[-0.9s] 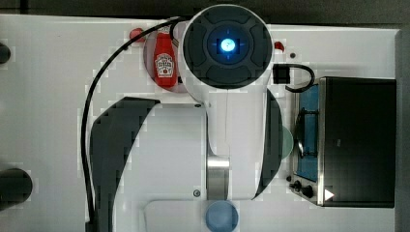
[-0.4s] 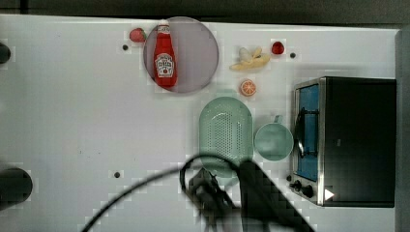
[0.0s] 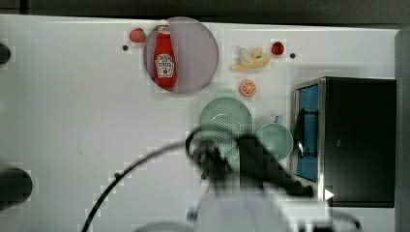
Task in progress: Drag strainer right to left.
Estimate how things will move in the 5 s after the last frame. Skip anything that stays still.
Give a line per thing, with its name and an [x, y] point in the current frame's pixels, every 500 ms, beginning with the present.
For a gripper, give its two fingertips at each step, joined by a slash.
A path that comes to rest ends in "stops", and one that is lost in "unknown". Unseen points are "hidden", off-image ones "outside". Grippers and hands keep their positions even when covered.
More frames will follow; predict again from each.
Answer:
green oval strainer: [225, 137] [225, 137] [225, 137] [224, 138] [215, 139] [189, 141] [161, 140] [136, 140] [130, 143] [114, 145] [86, 146]
gripper: [247, 200]/[213, 158] [223, 163]/[209, 134] [214, 156]/[208, 128] [209, 153]/[207, 127] [198, 157]/[196, 132] [174, 160]/[174, 134] [142, 155]/[141, 130] [122, 157]/[121, 132] [111, 159]/[112, 133] [94, 159]/[95, 133] [68, 160]/[69, 133]

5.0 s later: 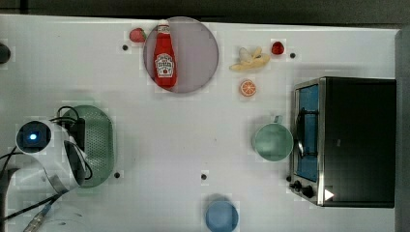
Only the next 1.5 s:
gripper: [69, 160]/[70, 133] [70, 161]/[71, 135] [86, 154]/[77, 128] [149, 102]/[123, 66]

